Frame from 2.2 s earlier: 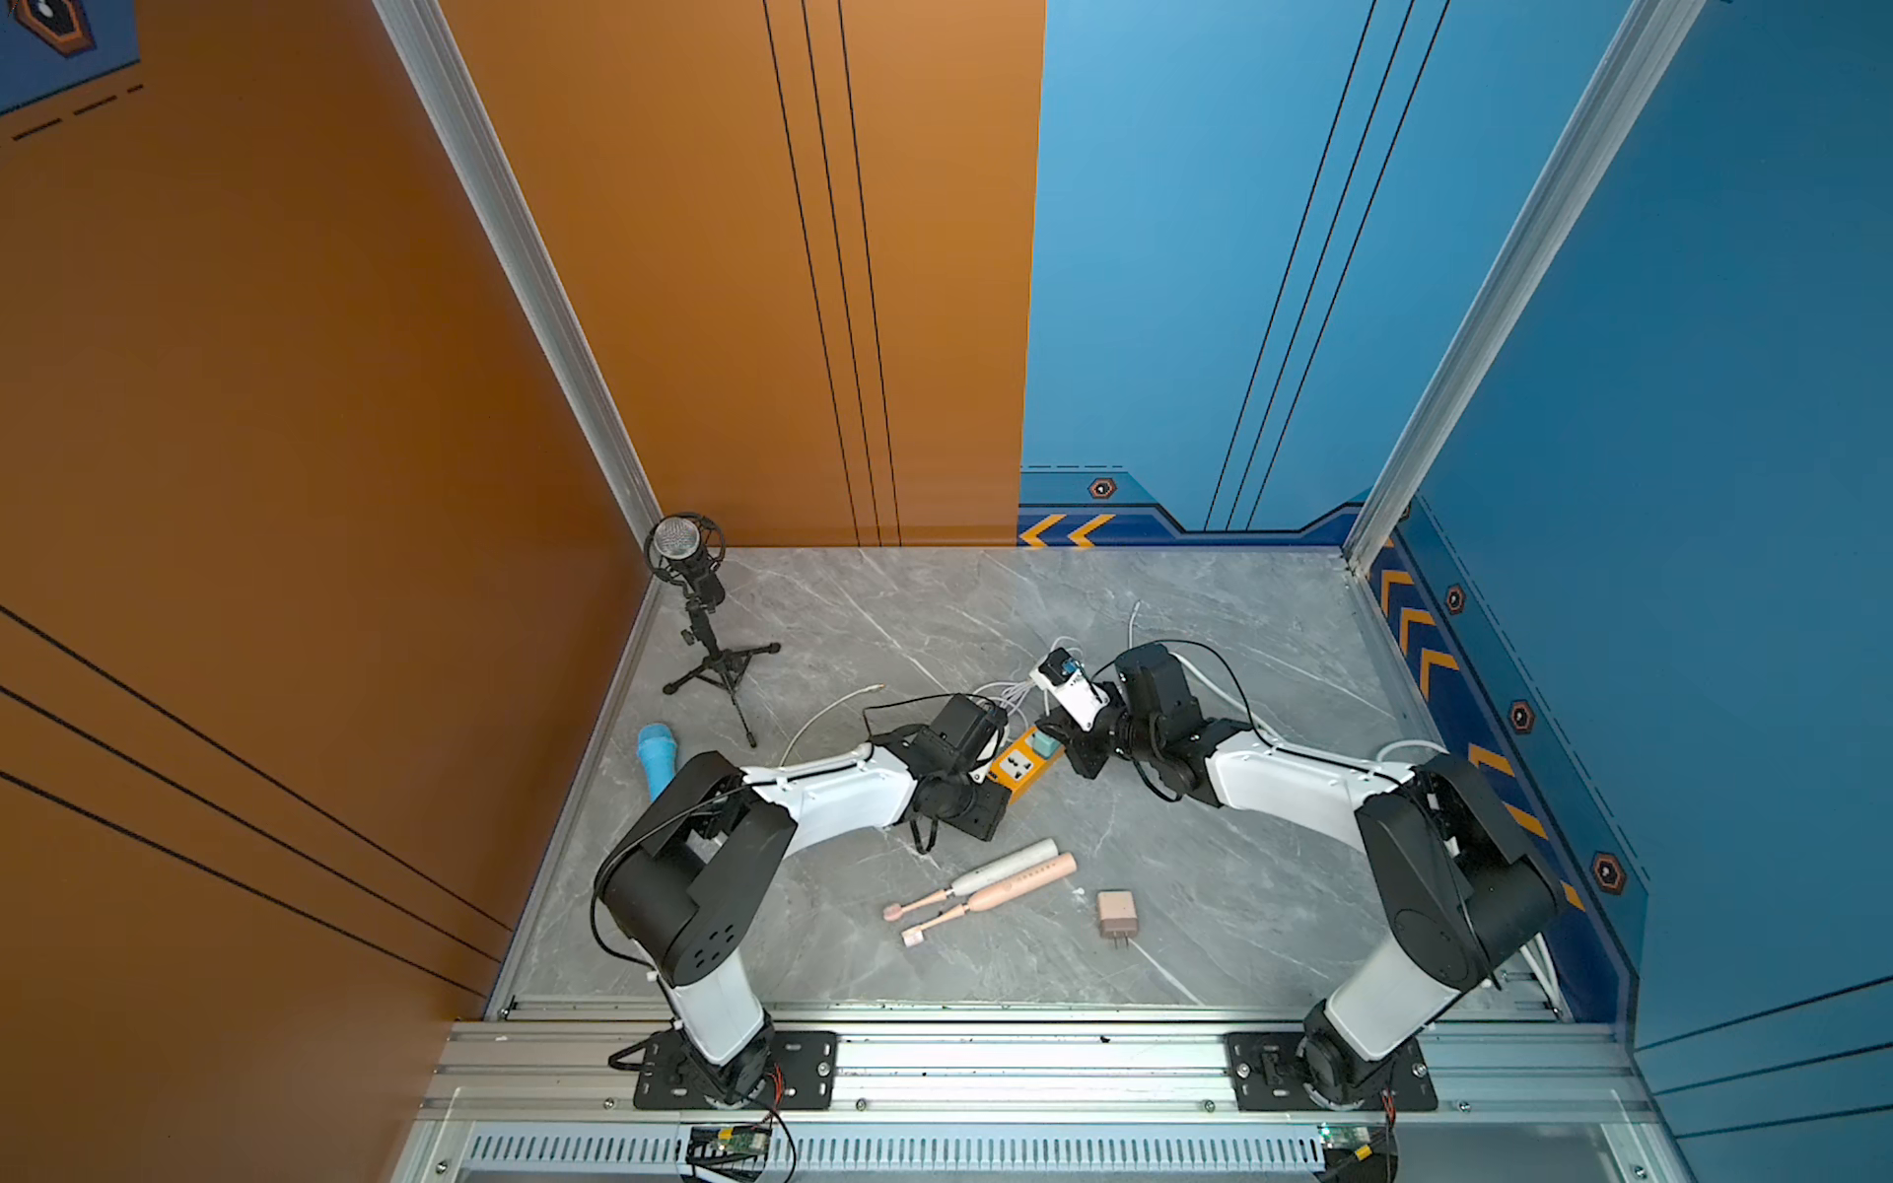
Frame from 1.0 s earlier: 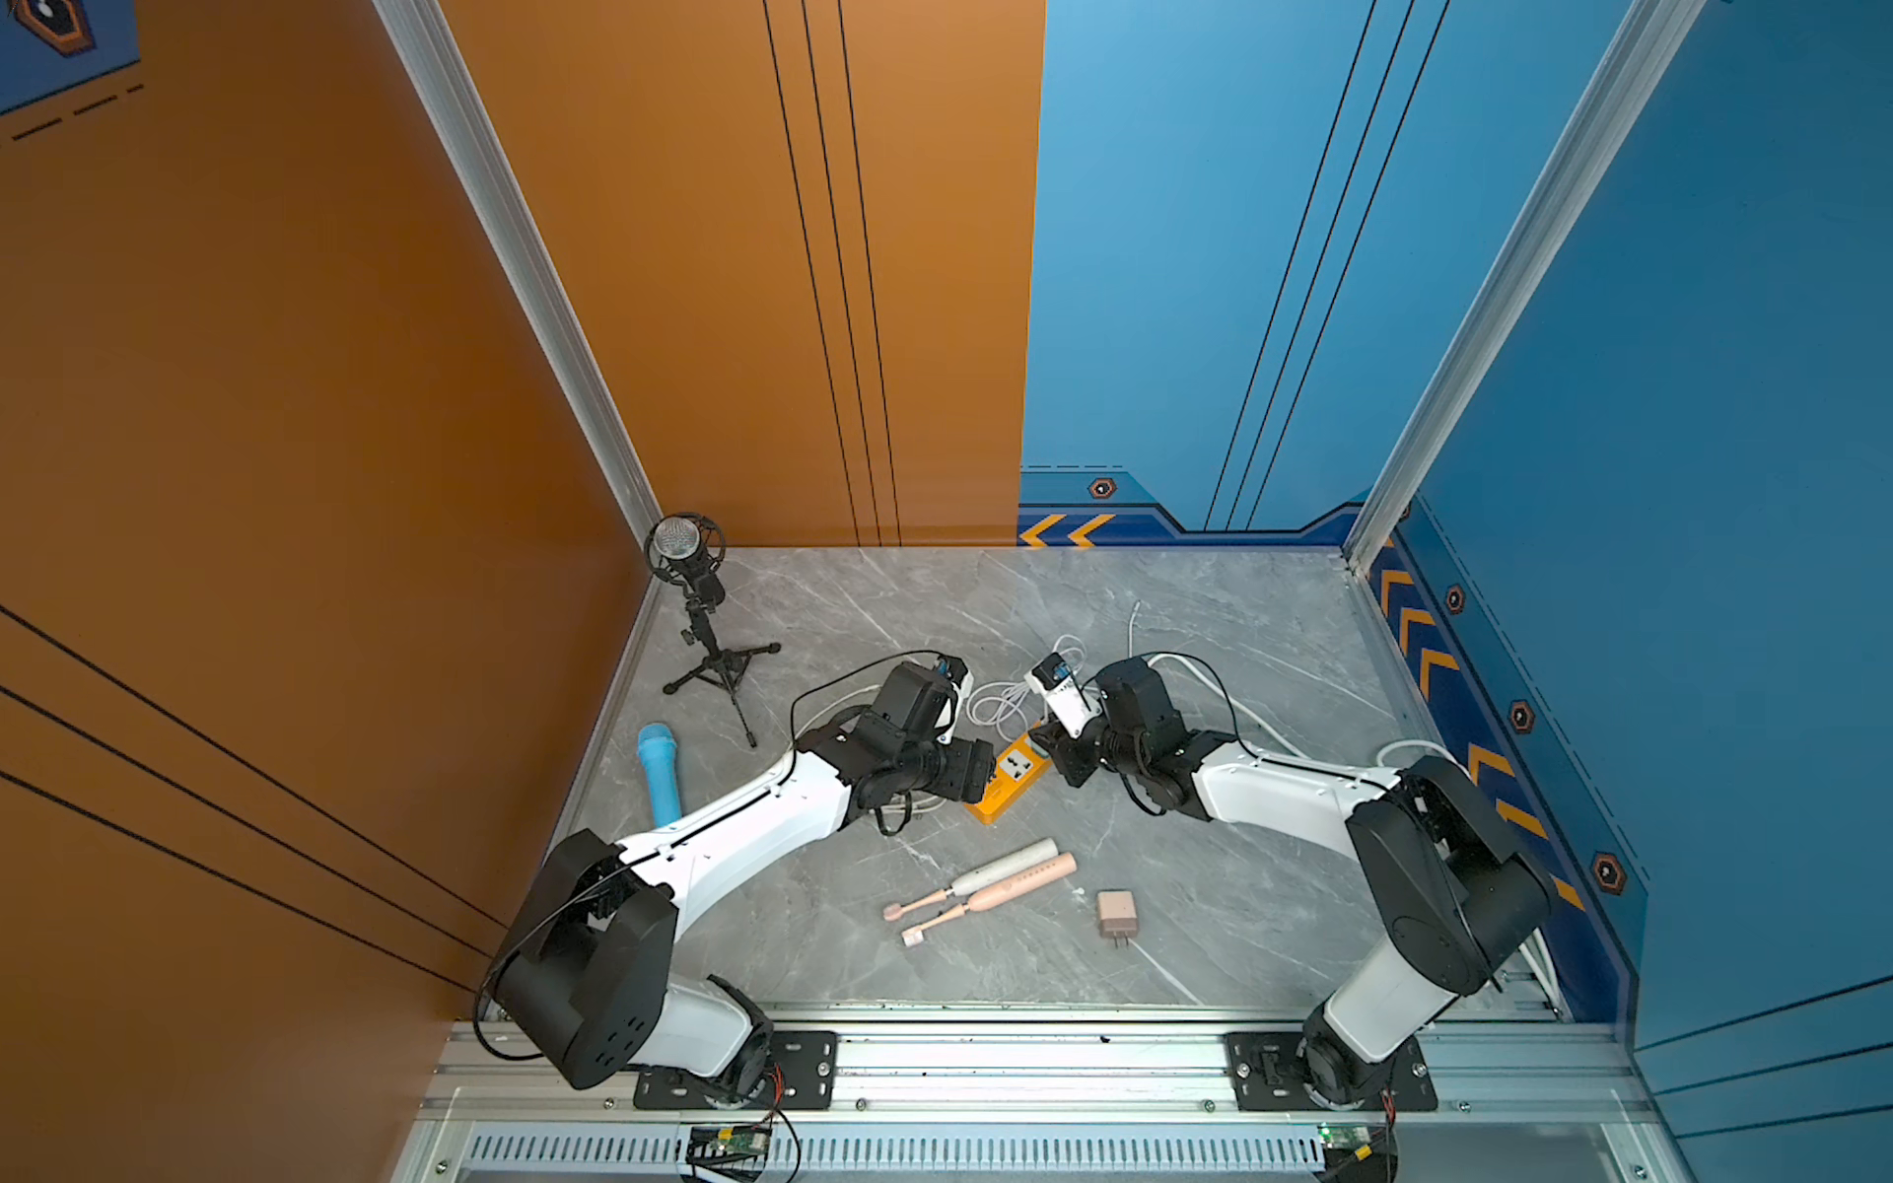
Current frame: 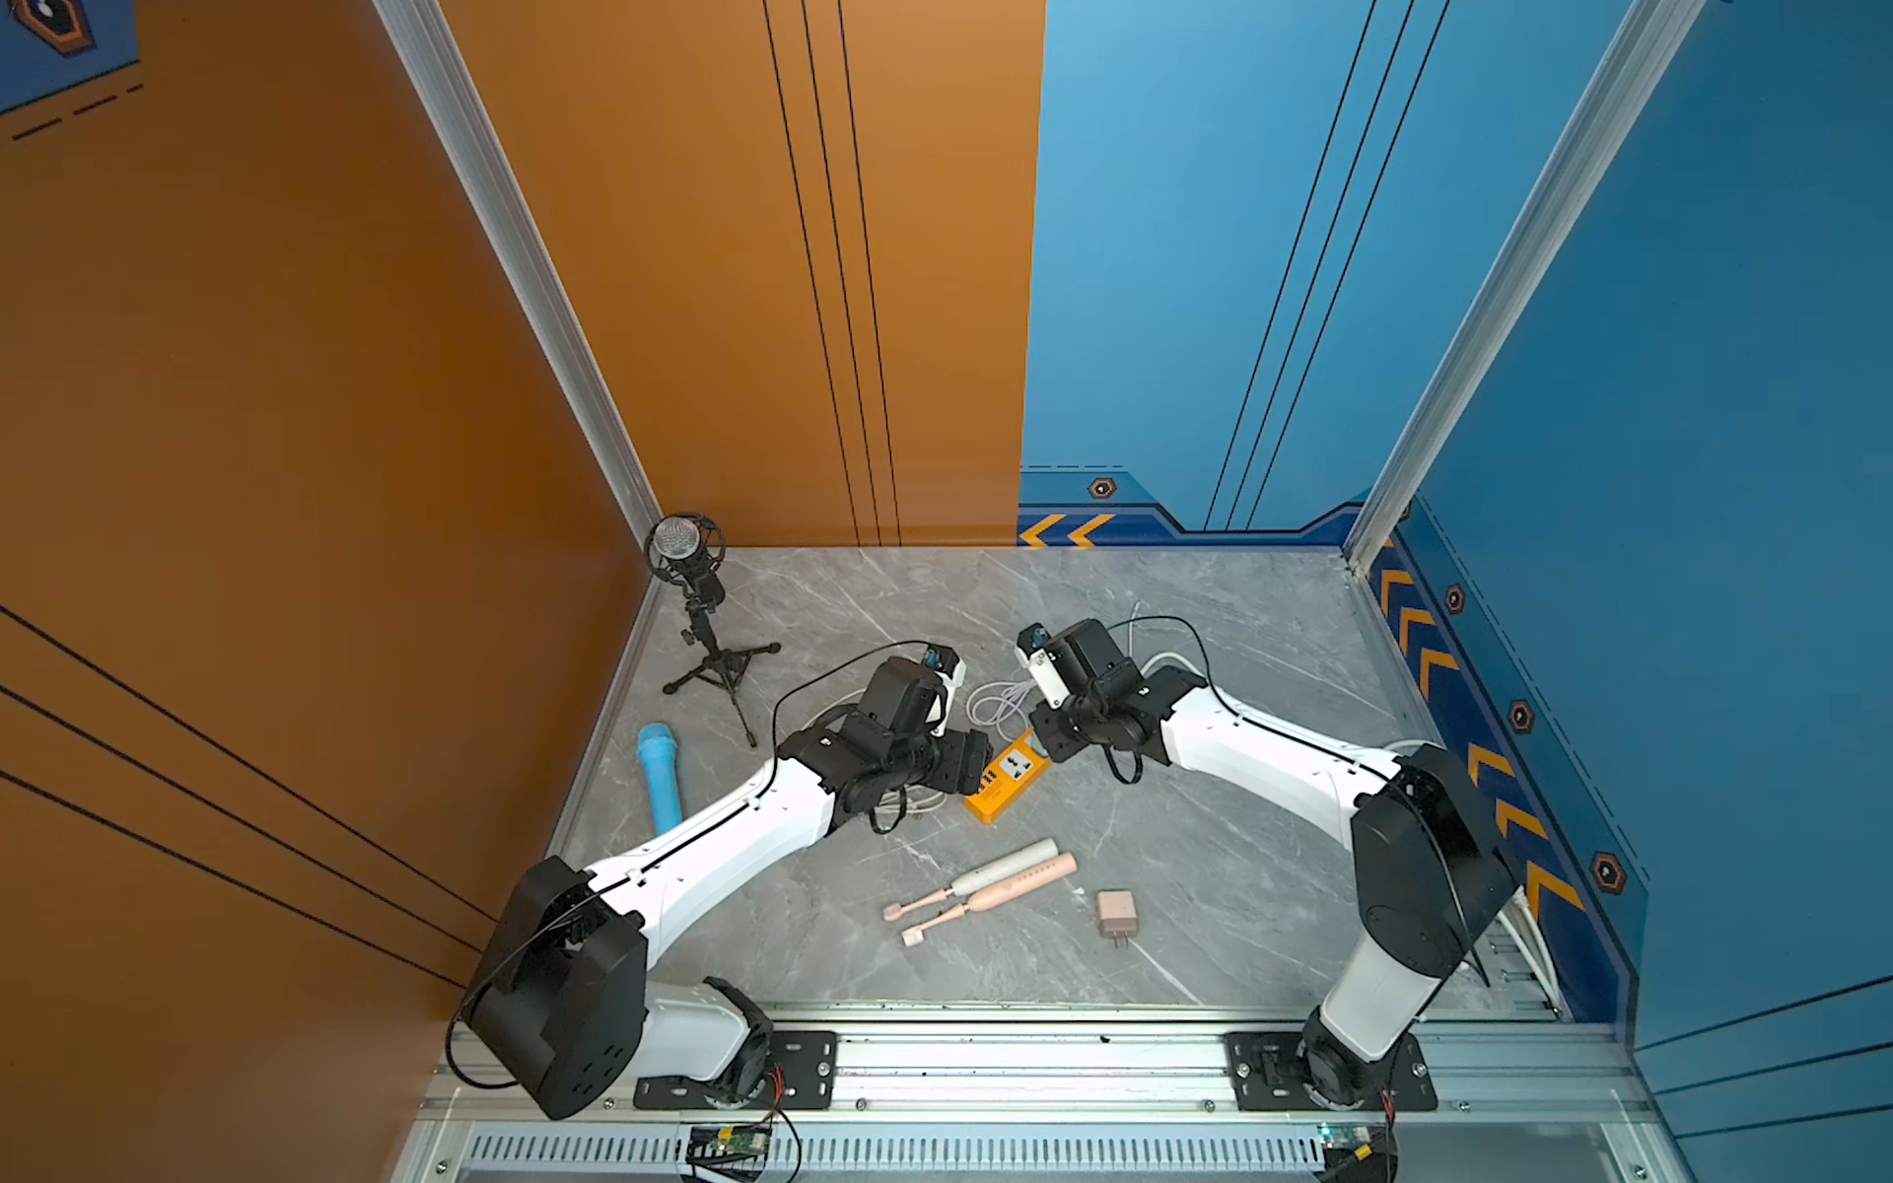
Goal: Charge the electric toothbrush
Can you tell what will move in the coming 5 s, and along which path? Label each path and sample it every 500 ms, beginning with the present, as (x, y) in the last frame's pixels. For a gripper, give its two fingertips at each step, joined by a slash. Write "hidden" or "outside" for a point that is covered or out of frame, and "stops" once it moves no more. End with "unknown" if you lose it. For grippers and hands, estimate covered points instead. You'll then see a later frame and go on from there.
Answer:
left gripper: (982, 784)/(979, 763) (982, 784)/(979, 763) (980, 782)/(979, 761) (979, 781)/(979, 760) (978, 781)/(978, 759) (975, 779)/(976, 756) (974, 776)/(976, 752) (971, 772)/(975, 749) (971, 764)/(977, 739) (983, 750)/(990, 723) (1000, 733)/(1009, 704)
right gripper: (1053, 751)/(1035, 731) (1051, 751)/(1033, 731) (1054, 751)/(1038, 731) (1054, 751)/(1038, 731) (1053, 751)/(1035, 731) (1053, 752)/(1037, 731) (1053, 754)/(1040, 733) (1049, 754)/(1033, 733) (1083, 736)/(1072, 710) (1130, 695)/(1123, 667) (1115, 674)/(1092, 657)

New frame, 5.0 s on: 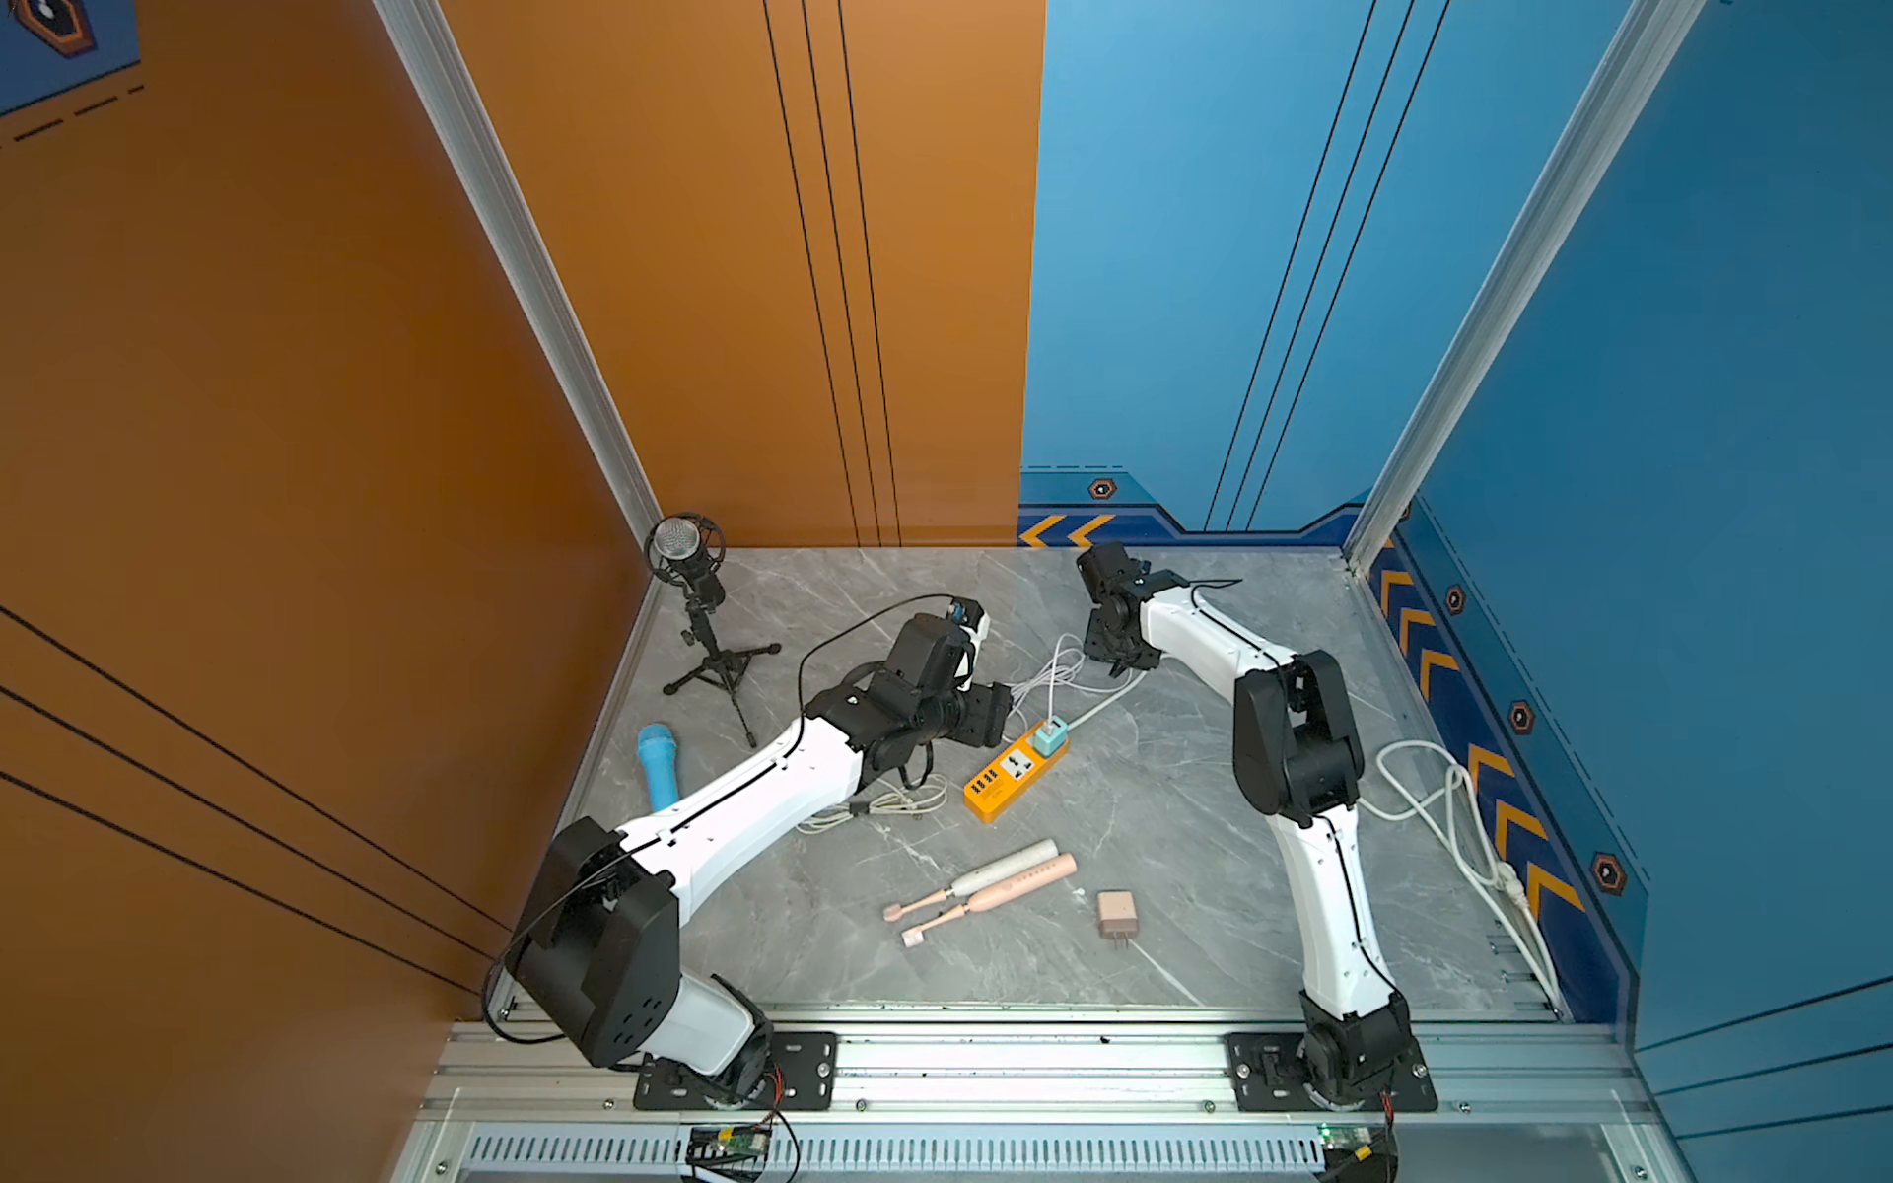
white charging cable: (1050, 683) (1050, 683) (1050, 683) (1061, 685) (1085, 690) (1098, 692) (1104, 692) (1112, 690) stops
left gripper: (1000, 733)/(1009, 704) (997, 729)/(1006, 702) (995, 726)/(1004, 699) (1026, 732)/(1036, 706) (1094, 748)/(1107, 724) (1131, 743)/(1145, 720) (1147, 723)/(1159, 702) (1152, 717)/(1164, 697) (1156, 733)/(1168, 714) stops
right gripper: (1115, 674)/(1092, 657) (1120, 672)/(1099, 657) (1121, 668)/(1104, 657) (1131, 668)/(1125, 662) (1154, 675)/(1152, 666) (1164, 678)/(1164, 669) (1167, 680)/(1167, 671) (1179, 664)/(1179, 655) (1206, 634)/(1206, 627) stops

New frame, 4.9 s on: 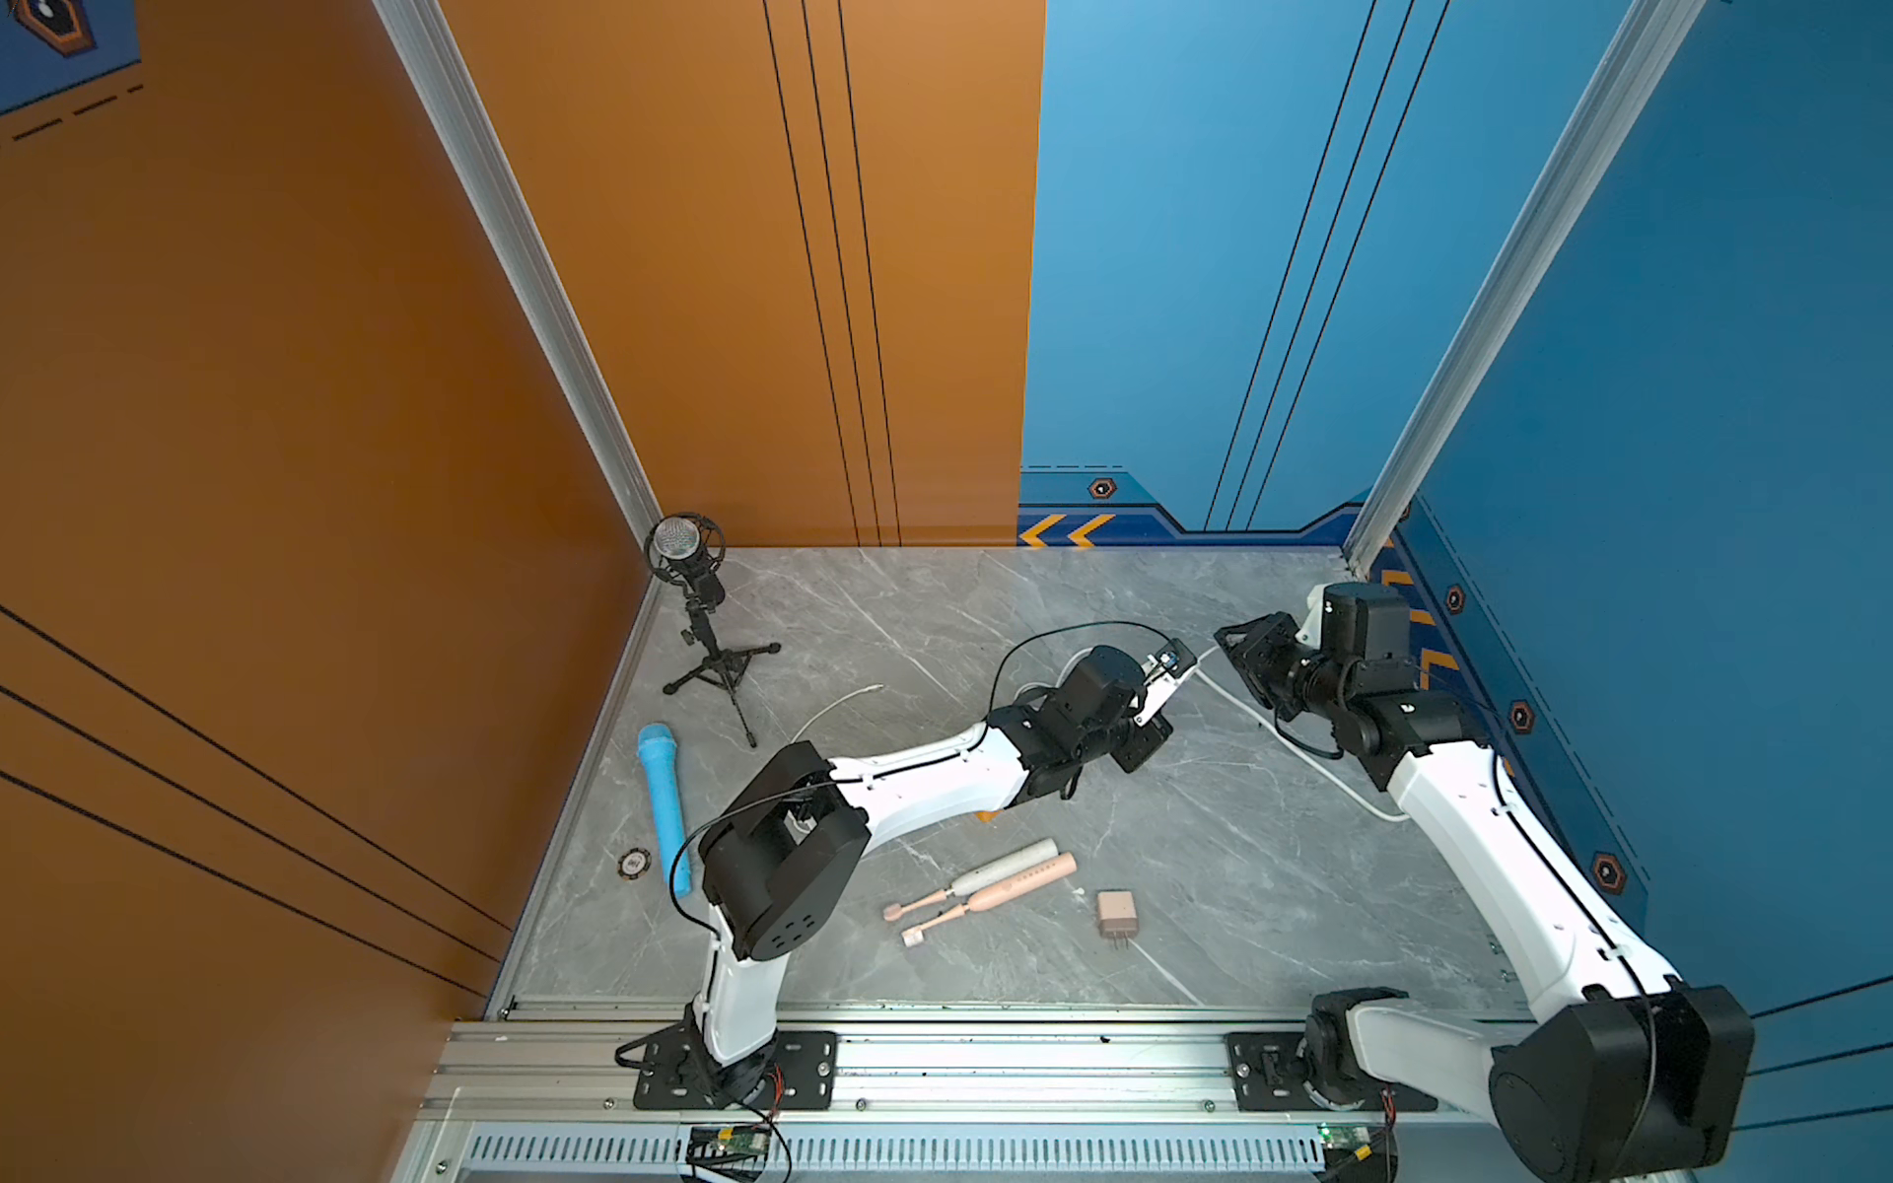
white charging cable: (1121, 686) (1116, 686) (1113, 686) (1103, 696) (1086, 705) (1083, 712) stops
left gripper: (1159, 742)/(1171, 725) (1159, 742)/(1171, 725) (1162, 740)/(1174, 722) (1136, 737)/(1151, 715) (1066, 883)/(1078, 855) (1038, 929)/(1048, 895) (1014, 913)/(1020, 880) (1010, 914)/(1020, 884) (1013, 922)/(1027, 894) stops
right gripper: (1216, 636)/(1216, 630) (1208, 638)/(1208, 632) (1207, 641)/(1207, 635) (1188, 635)/(1188, 629) (1145, 661)/(1145, 655) (1133, 683)/(1133, 677) (1130, 686)/(1130, 680) stops

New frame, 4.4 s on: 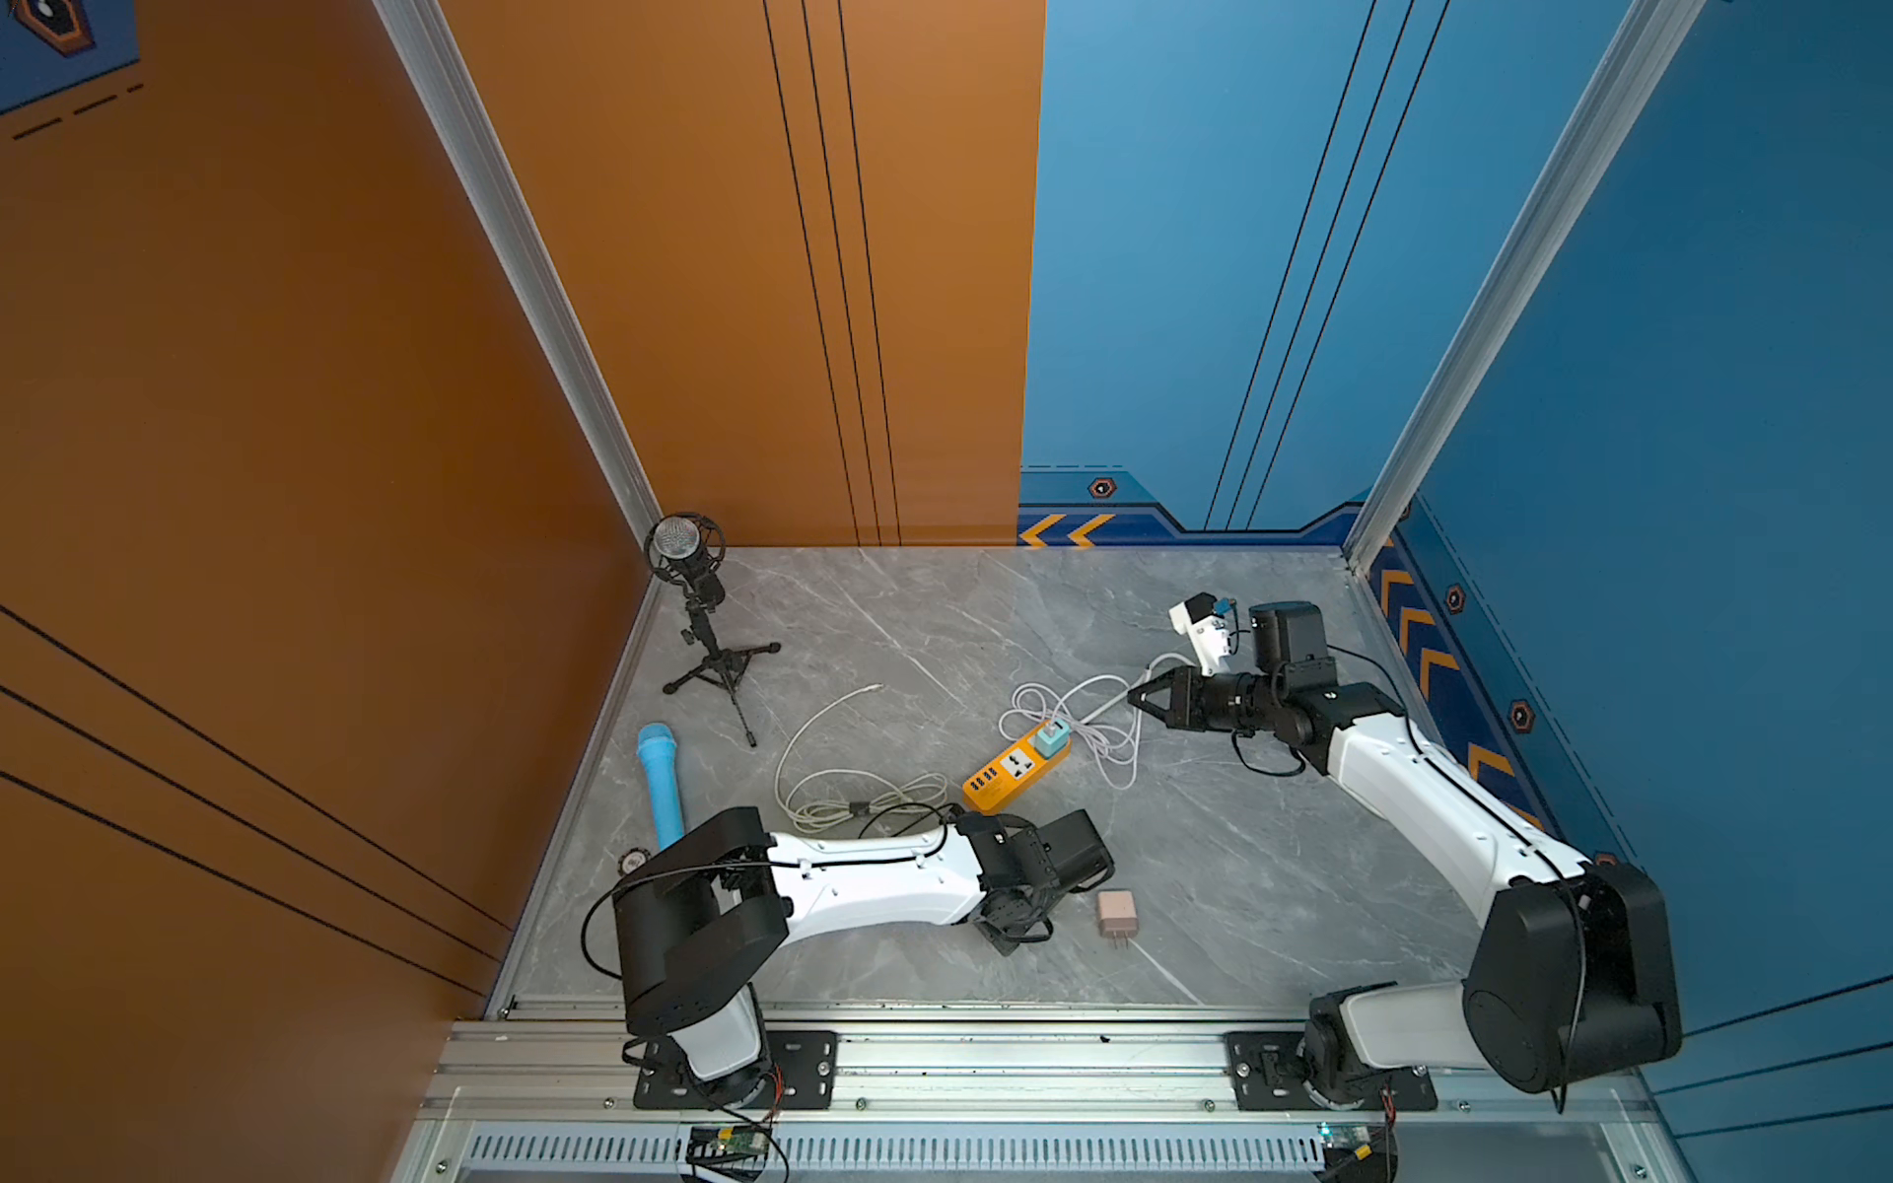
pink electric toothbrush: hidden hidden hidden (997, 896) (988, 878) (976, 647) (1091, 574) (1128, 549) stops
left gripper: (1014, 929)/(1032, 902) (1017, 928)/(1033, 902) (1019, 927)/(1034, 902) (1021, 926)/(1035, 902) (1009, 914)/(1026, 890) (994, 690)/(1009, 673) (1109, 612)/(1110, 599) (1146, 584)/(1143, 573) stops

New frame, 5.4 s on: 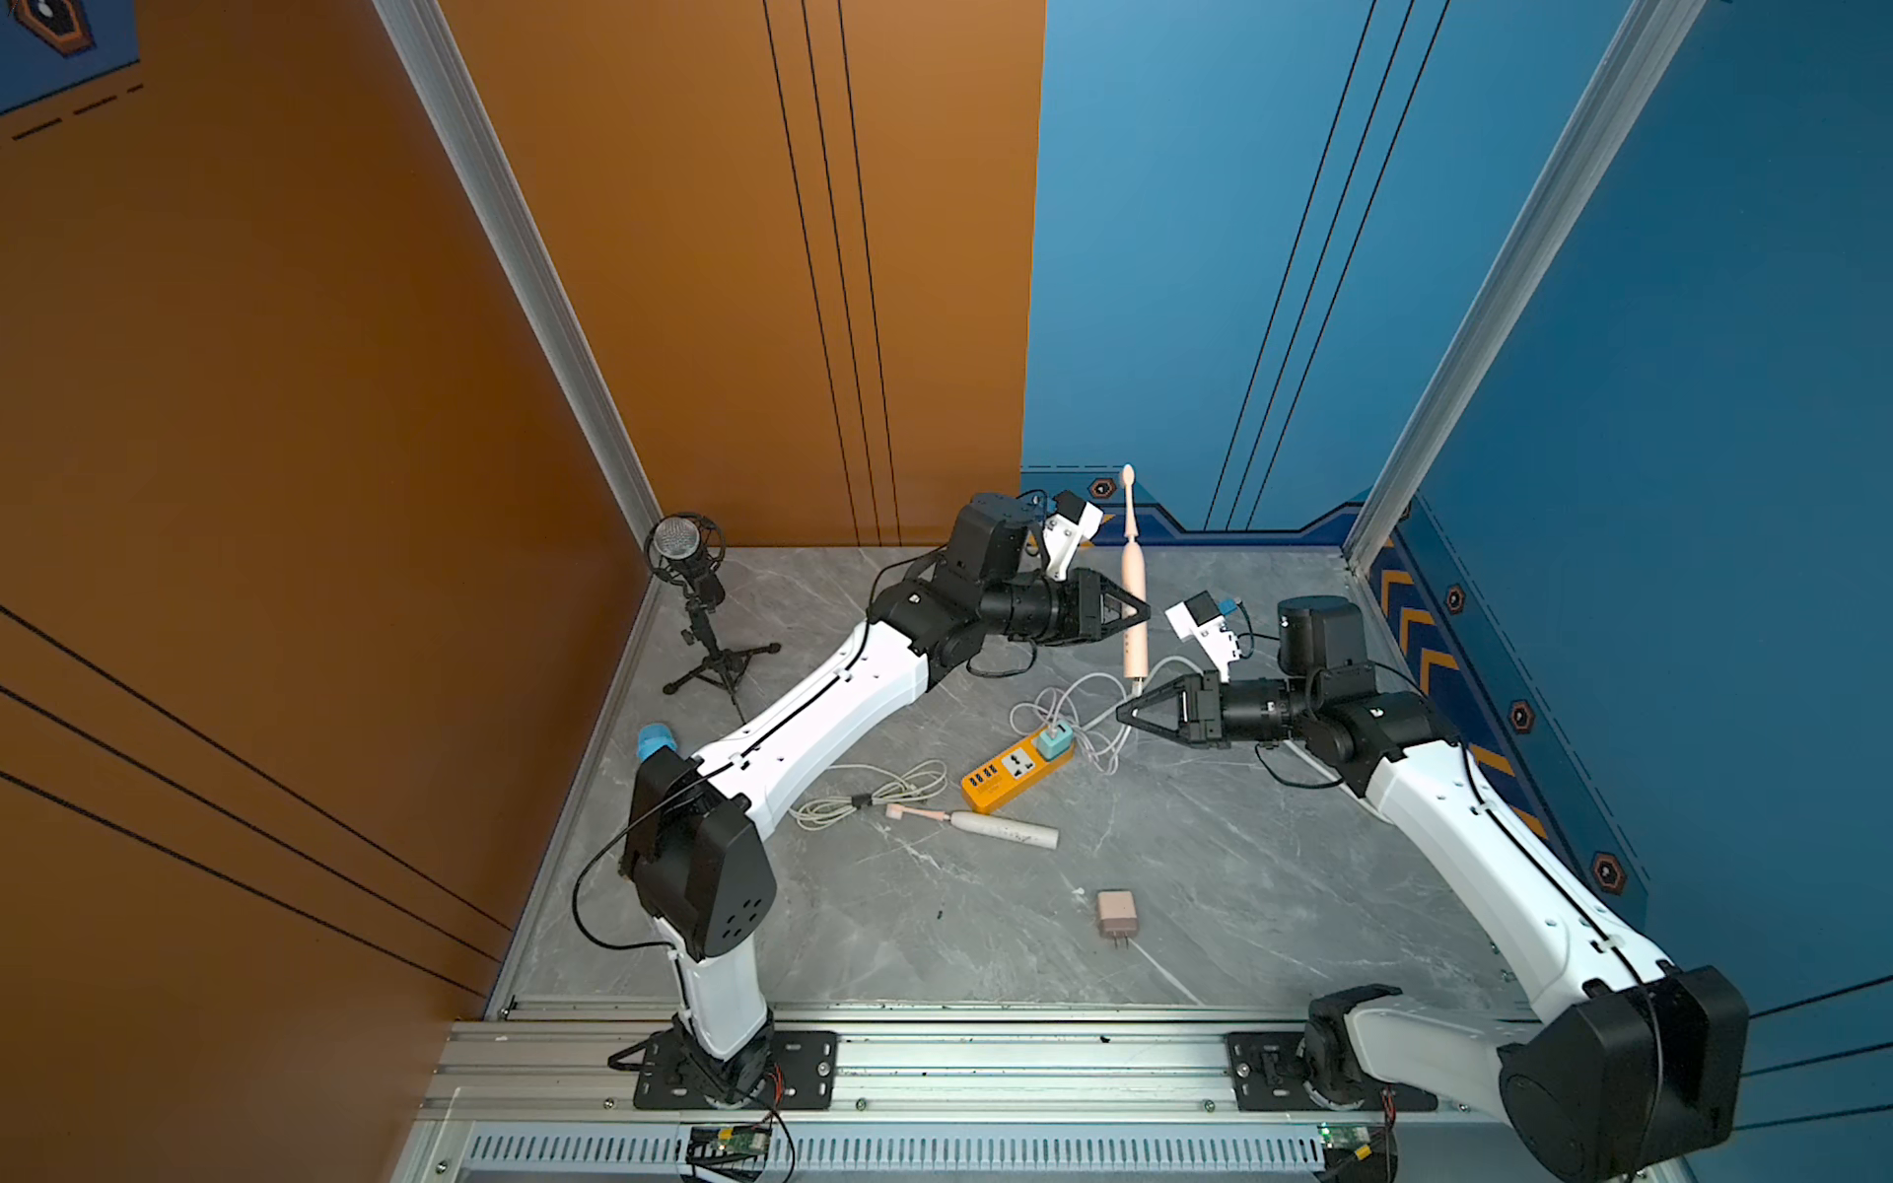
pink electric toothbrush: (1133, 583) (1145, 597) (1157, 612) (1138, 627) (1119, 635) (1117, 624) (1115, 609) stops
left gripper: (1151, 615)/(1148, 603) (1163, 633)/(1160, 621) (1175, 650)/(1172, 638) (1156, 661)/(1151, 649) (1136, 670)/(1133, 658) (1133, 662)/(1130, 650) (1133, 648)/(1128, 636) stops
right gripper: (1115, 716)/(1115, 710) (1125, 731)/(1125, 725) (1134, 745)/(1134, 739) (1131, 760)/(1131, 754) (1120, 770)/(1120, 764) (1106, 760)/(1106, 754) (1100, 747)/(1100, 741) stops

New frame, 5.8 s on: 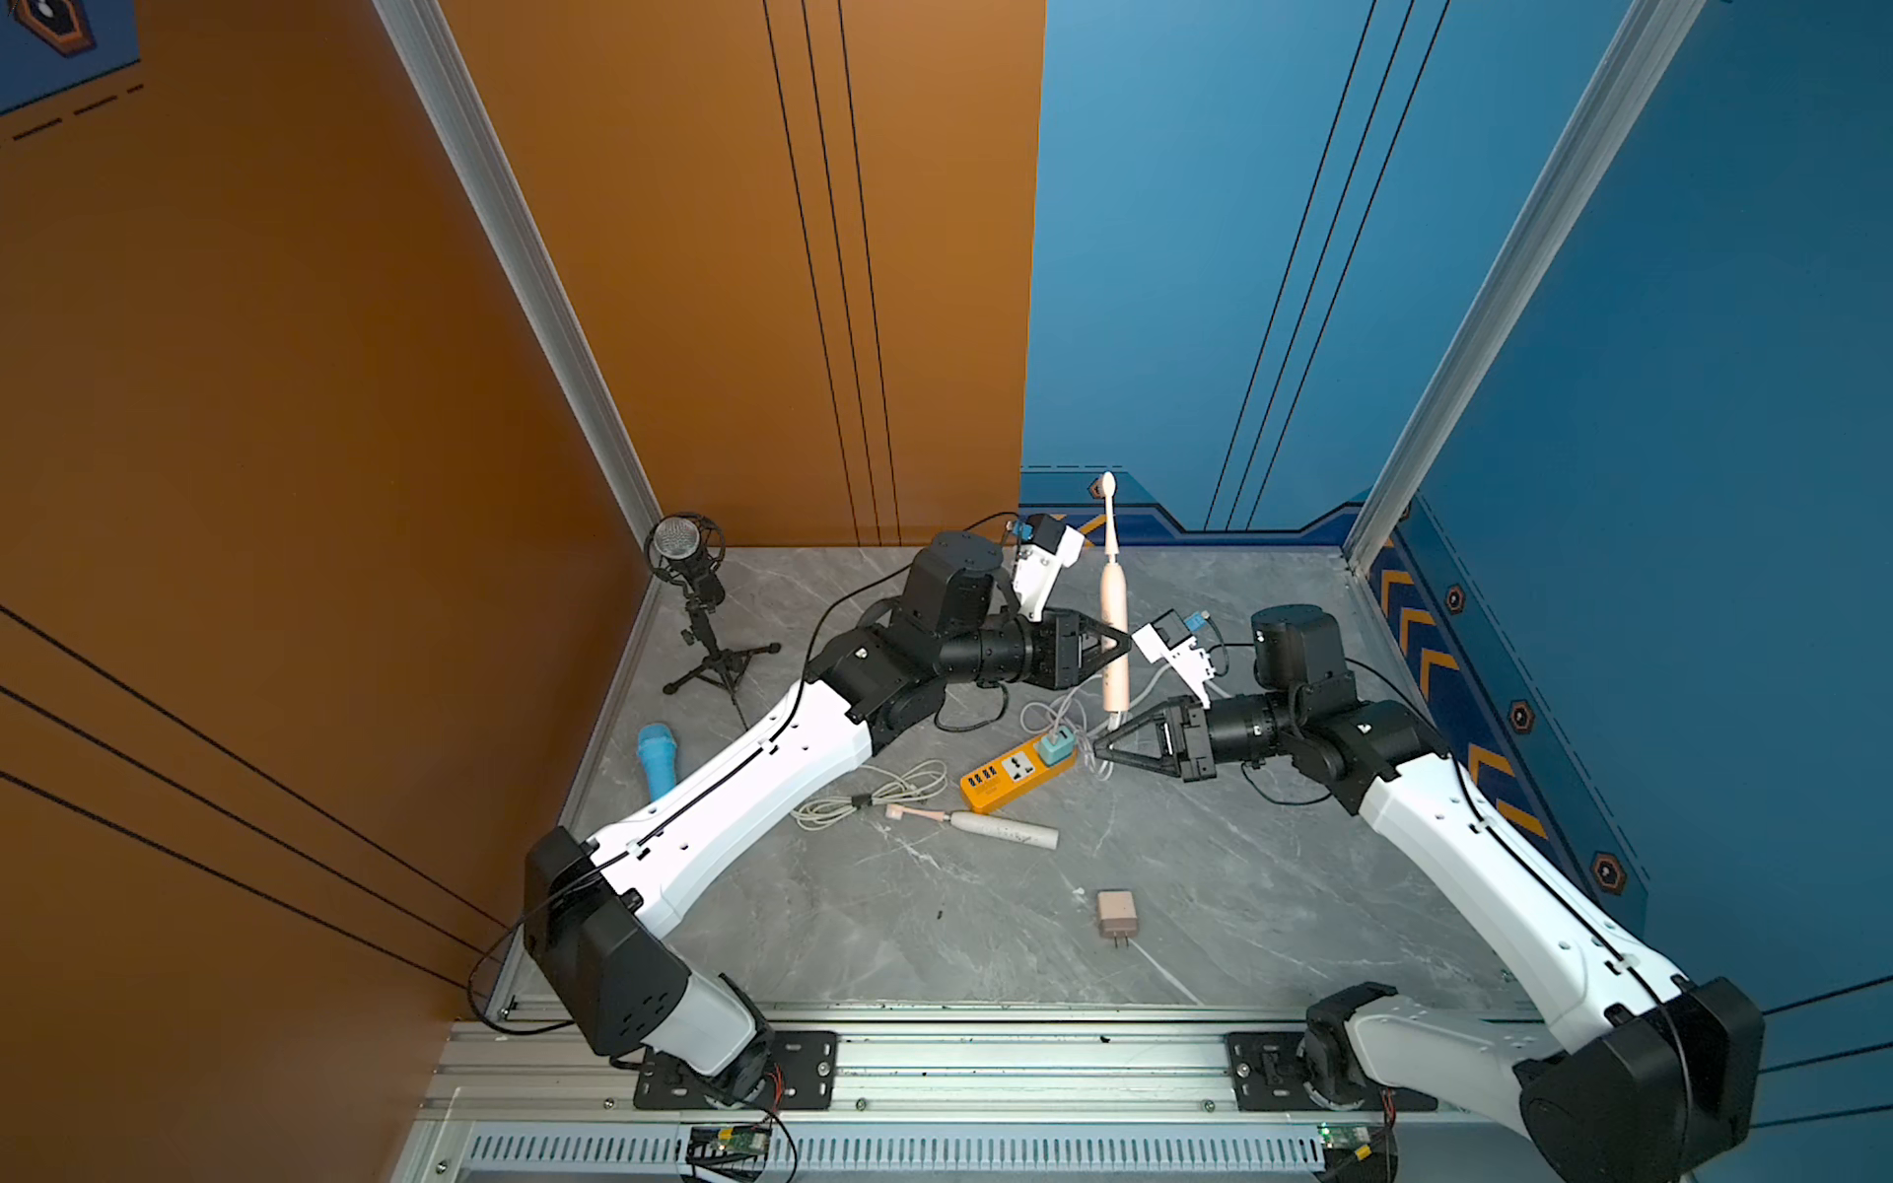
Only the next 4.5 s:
pink electric toothbrush: (1112, 600) (1112, 615) (1112, 630) (1080, 632) (1041, 633) (1043, 629) (1054, 620) (1056, 614) stops
left gripper: (1133, 645)/(1127, 633) (1133, 658)/(1127, 646) (1133, 671)/(1127, 660) (1103, 667)/(1097, 655) (1065, 668)/(1059, 656) (1069, 664)/(1063, 652) (1077, 653)/(1071, 641) (1080, 647)/(1074, 635) stops

